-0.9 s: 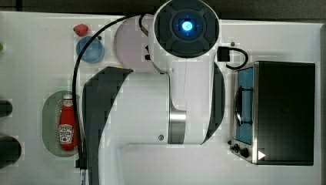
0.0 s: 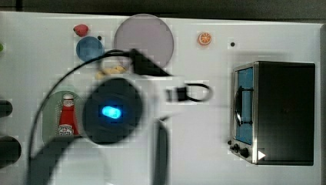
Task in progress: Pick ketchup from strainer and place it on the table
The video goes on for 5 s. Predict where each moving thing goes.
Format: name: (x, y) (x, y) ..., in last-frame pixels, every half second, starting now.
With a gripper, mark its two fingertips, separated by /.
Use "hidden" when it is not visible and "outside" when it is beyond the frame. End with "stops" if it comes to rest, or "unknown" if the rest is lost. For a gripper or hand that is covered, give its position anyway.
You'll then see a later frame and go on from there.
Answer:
red ketchup bottle: (68, 124) (68, 124) (68, 124) (68, 124) (68, 124) (68, 124) (64, 120) (46, 111) (56, 94) (109, 66) hidden
gripper: (160, 105)/(132, 84) (78, 112)/(47, 106) (42, 128)/(11, 130) (68, 129)/(43, 131) (79, 130)/(57, 130) (75, 129)/(59, 129) (74, 133)/(58, 131) (41, 127)/(23, 123) (48, 105)/(28, 98) (124, 77)/(109, 67) (179, 78)/(163, 67)

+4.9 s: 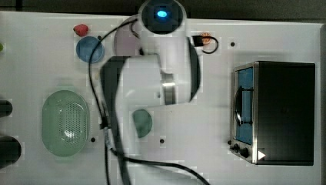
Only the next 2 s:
gripper: (171, 74)/(155, 64) (181, 89)/(166, 80) (174, 109)/(158, 101) (179, 103)/(159, 94) (186, 87)/(161, 71)

